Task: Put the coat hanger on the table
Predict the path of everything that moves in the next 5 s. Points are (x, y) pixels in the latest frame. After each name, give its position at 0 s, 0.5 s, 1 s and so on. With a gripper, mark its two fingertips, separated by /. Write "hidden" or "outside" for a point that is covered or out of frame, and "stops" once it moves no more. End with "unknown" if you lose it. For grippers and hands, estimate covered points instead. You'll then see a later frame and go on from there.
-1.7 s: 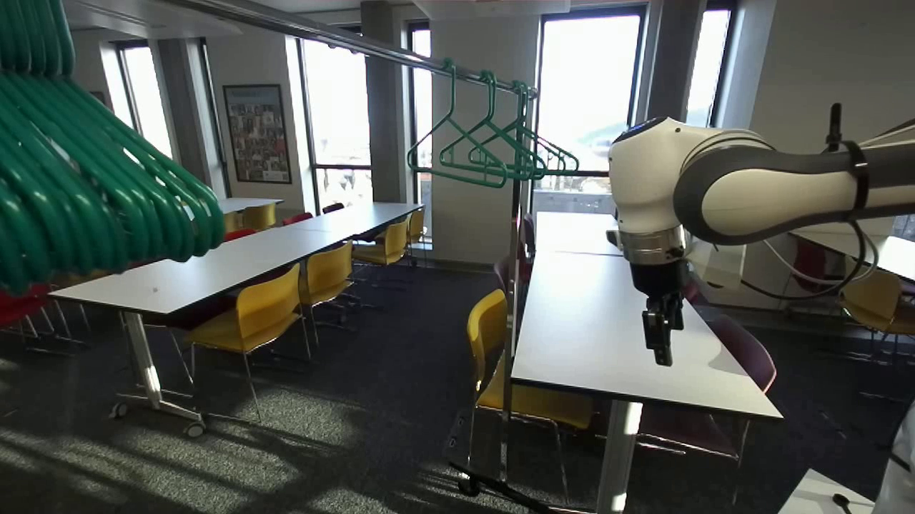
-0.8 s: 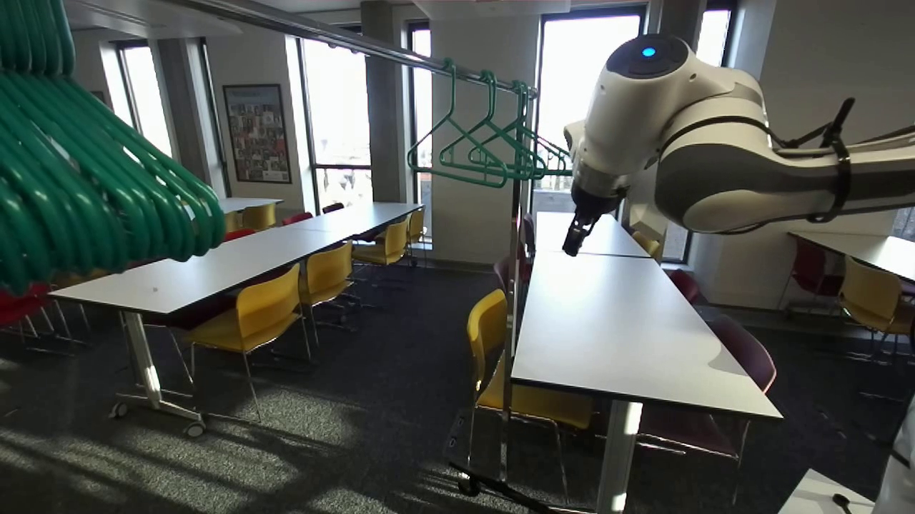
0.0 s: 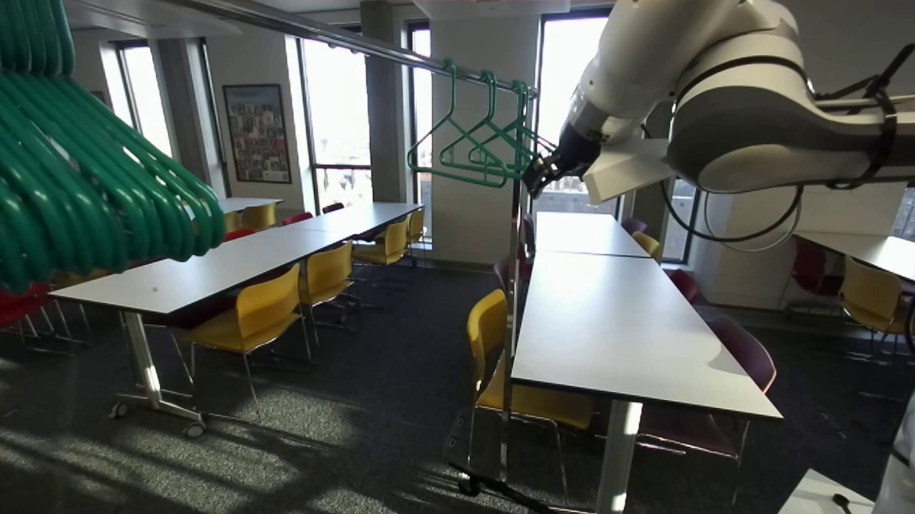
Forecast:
green plastic coat hanger: (453, 141) (453, 141) (453, 141) (453, 141) (453, 141) (453, 141) (453, 141) (455, 141) (475, 140) (477, 131) (473, 108)
gripper: (579, 177)/(534, 193) (577, 172)/(531, 185) (572, 153)/(527, 167) (545, 150)/(500, 153) (526, 156)/(482, 153) (523, 156)/(478, 153) (520, 163)/(475, 160) (504, 169)/(483, 168) (495, 168)/(491, 167) (494, 164)/(490, 163) (492, 134)/(488, 133)

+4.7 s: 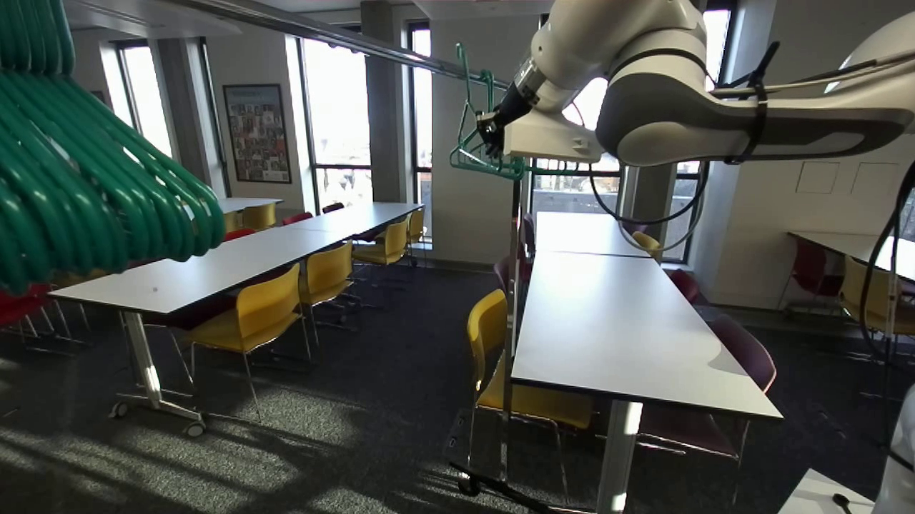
green plastic coat hanger: (478, 127) (468, 93) (459, 83) (484, 90) (482, 114) (485, 144) (496, 181) (516, 213) (556, 220) (590, 225) (623, 239)
gripper: (494, 152)/(490, 152) (488, 127)/(483, 126) (488, 115)/(482, 114) (521, 116)/(516, 115) (523, 135)/(517, 134) (525, 168)/(520, 168) (534, 209)/(529, 210) (553, 234)/(548, 236) (599, 232)/(595, 236) (642, 234)/(639, 238) (680, 252)/(677, 256)

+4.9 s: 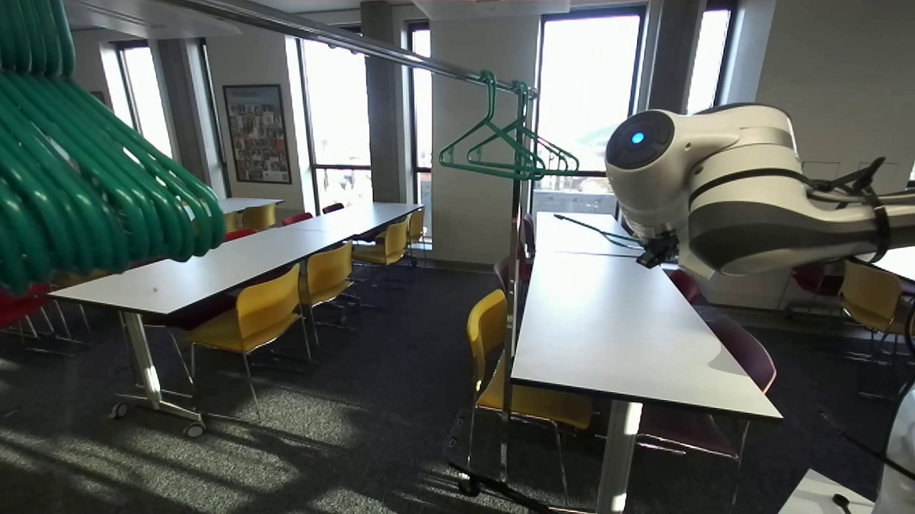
green plastic coat hanger: (619, 240) (634, 238) (638, 228) (642, 239) (641, 245) (637, 257) (631, 275) (616, 289) (611, 303) (605, 318) (605, 340)
gripper: (672, 250)/(669, 253) (680, 249)/(677, 253) (679, 238)/(677, 242) (685, 247)/(683, 251) (684, 248)/(682, 252) (678, 267)/(676, 270) (667, 292)/(666, 295) (646, 305)/(645, 308) (639, 320)/(638, 322) (634, 334)/(633, 336) (632, 354)/(631, 356)

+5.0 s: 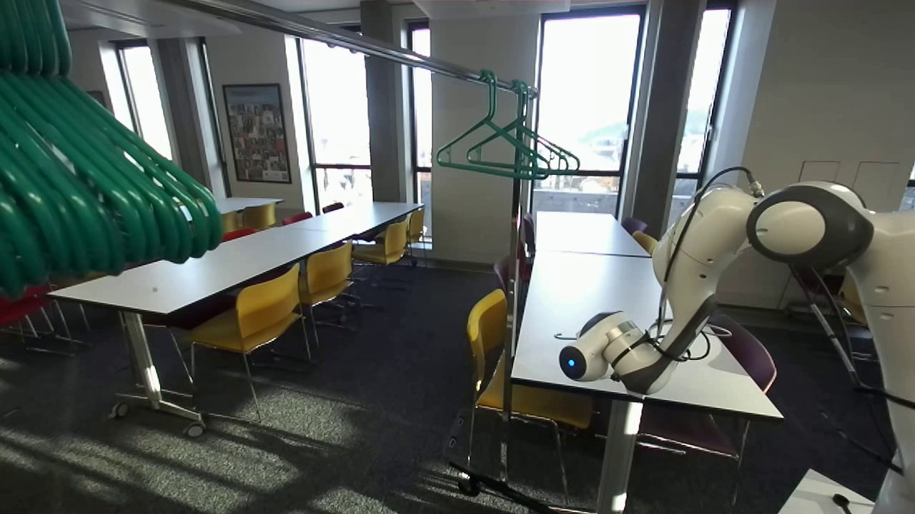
green plastic coat hanger: (605, 340) (606, 351) (613, 353) (613, 352) (609, 344) (606, 337) (606, 338) (577, 340) (586, 350) (595, 355) (591, 362)
gripper: (632, 354)/(631, 356) (631, 366)/(630, 369) (636, 365)/(636, 367) (635, 368)/(634, 371) (625, 364)/(624, 367) (628, 359)/(627, 362) (628, 362)/(627, 365) (601, 363)/(601, 365) (611, 368)/(610, 371) (624, 373)/(622, 379) (612, 368)/(605, 390)

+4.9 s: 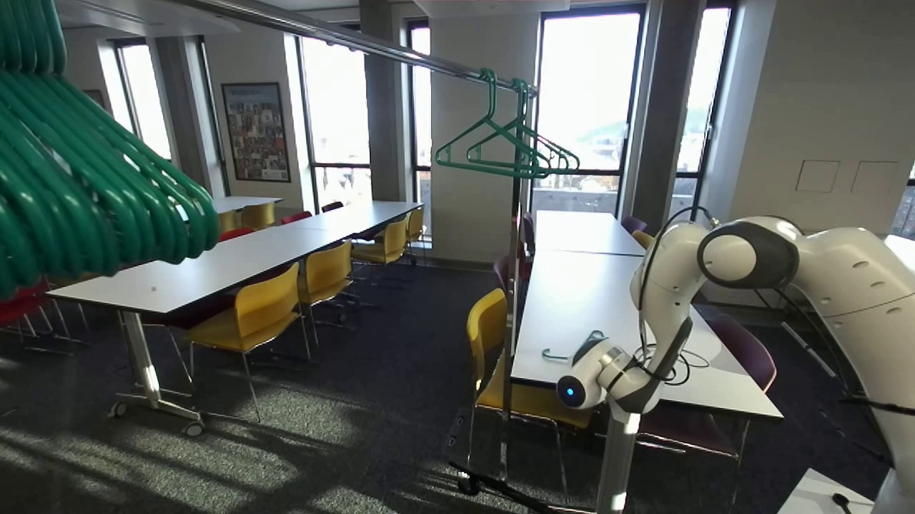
gripper: (615, 369)/(610, 389) (607, 348)/(590, 372) (660, 339)/(637, 358) (651, 361)/(627, 377) (635, 380)/(611, 394) (625, 392)/(595, 399) (613, 411)/(579, 410) (609, 413)/(577, 411) (600, 411)/(569, 409) (595, 412)/(564, 410) (594, 407)/(563, 404)

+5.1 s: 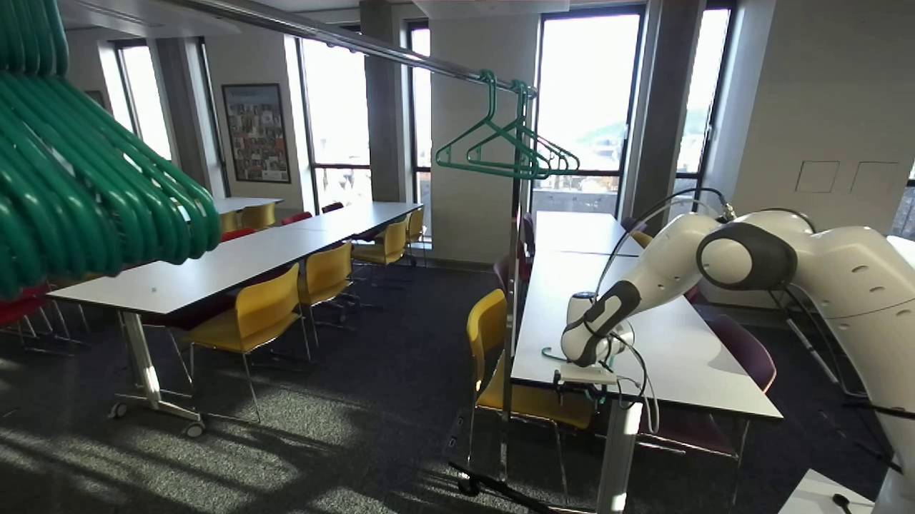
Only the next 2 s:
gripper: (595, 406)/(564, 404) (614, 398)/(584, 393) (619, 402)/(589, 400) (627, 420)/(598, 427) (637, 410)/(612, 424)

